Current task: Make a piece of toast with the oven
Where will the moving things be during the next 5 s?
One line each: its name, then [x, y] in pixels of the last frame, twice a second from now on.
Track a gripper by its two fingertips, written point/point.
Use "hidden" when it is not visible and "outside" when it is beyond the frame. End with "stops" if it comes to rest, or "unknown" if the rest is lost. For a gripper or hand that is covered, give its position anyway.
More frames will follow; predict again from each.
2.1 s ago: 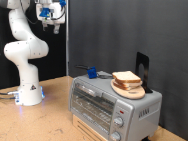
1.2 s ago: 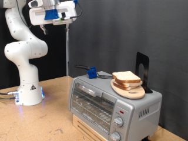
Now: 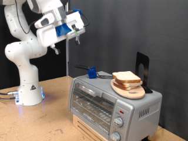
glass oven door with grey handle: [90, 106] [90, 106] [90, 106] [90, 106] [90, 106] [90, 106] [89, 107] [88, 108] [87, 108] [83, 112] [79, 117]
gripper: [60, 53]/[76, 45] [62, 65]/[79, 57] [64, 65]/[78, 55] [64, 73]/[79, 63] [64, 82]/[79, 73] [65, 89]/[79, 80] [65, 91]/[80, 83] [62, 93]/[77, 85] [56, 95]/[72, 87] [46, 101]/[63, 94] [38, 106]/[57, 100]

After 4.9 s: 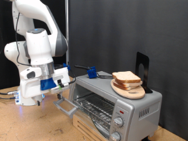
glass oven door with grey handle: [80, 116] [75, 122] [72, 129] [69, 132] stops
gripper: [40, 104]/[58, 99] [32, 115]/[52, 111] [28, 128]/[48, 126] [38, 137]/[58, 134] [44, 126]/[63, 119] [44, 117]/[62, 108] [39, 102]/[54, 89] [32, 90]/[48, 76] [50, 77]/[60, 63] [57, 67]/[66, 60] [71, 60]/[77, 51]

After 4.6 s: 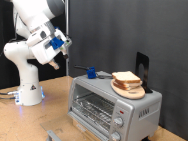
gripper: [59, 67]/[67, 59] [74, 58]/[78, 49] [81, 47]/[83, 42] [82, 45]/[85, 41] [82, 48]/[84, 43] [84, 56]/[85, 51] [87, 63]/[88, 59] [89, 69]/[90, 65] [90, 72]/[91, 67] [90, 73]/[91, 69] [91, 75]/[92, 70]

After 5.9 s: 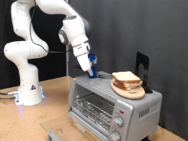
spatula with blue grip block: [94, 72] [95, 68] [93, 63] [88, 60] [81, 60] [76, 65] [78, 67] [82, 68] [85, 69] [88, 70] [90, 69]
gripper: [92, 75]/[93, 72] [92, 73]/[93, 71] [91, 66]/[92, 63] [84, 61]/[85, 58] [75, 63]/[78, 60] [70, 68]/[74, 65] [73, 69]/[76, 65] [77, 70]/[80, 66] [80, 72]/[84, 69] [83, 73]/[87, 69] [84, 72]/[87, 68]

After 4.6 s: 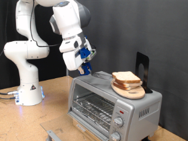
spatula with blue grip block: [89, 70] [90, 69] [92, 68] [95, 69] [100, 70] [106, 70] [108, 71] [111, 71] [111, 72] [109, 72] [107, 72]
slice of bread: [126, 77] [127, 77] [127, 77] [127, 77] [127, 77] [133, 78] [134, 79] [136, 78] [135, 79] [135, 79] [134, 79]
gripper: [83, 72]/[87, 69] [84, 71]/[87, 68] [86, 71]/[89, 67] [90, 72]/[93, 68] [95, 73]/[98, 69] [101, 73]/[104, 69] [103, 74]/[105, 70] [106, 73]/[109, 71] [106, 74]/[108, 71] [104, 75]/[106, 72] [101, 74]/[103, 71]

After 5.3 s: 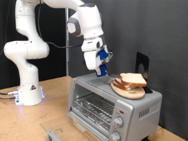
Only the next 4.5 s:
spatula with blue grip block: [106, 72] [106, 73] [107, 74] [108, 75] [110, 77] [113, 78] [118, 78] [117, 76] [109, 67] [105, 64]
slice of bread: [133, 80] [133, 80] [134, 80] [134, 81] [134, 82] [139, 81] [145, 78] [144, 74] [134, 65] [130, 61]
gripper: [100, 74]/[103, 71] [100, 75]/[103, 72] [101, 76]/[104, 73] [102, 77]/[105, 74] [103, 79]/[106, 76] [106, 80]/[109, 77] [113, 81]/[117, 79] [113, 80]/[116, 77] [105, 70]/[108, 67] [100, 68]/[102, 64]

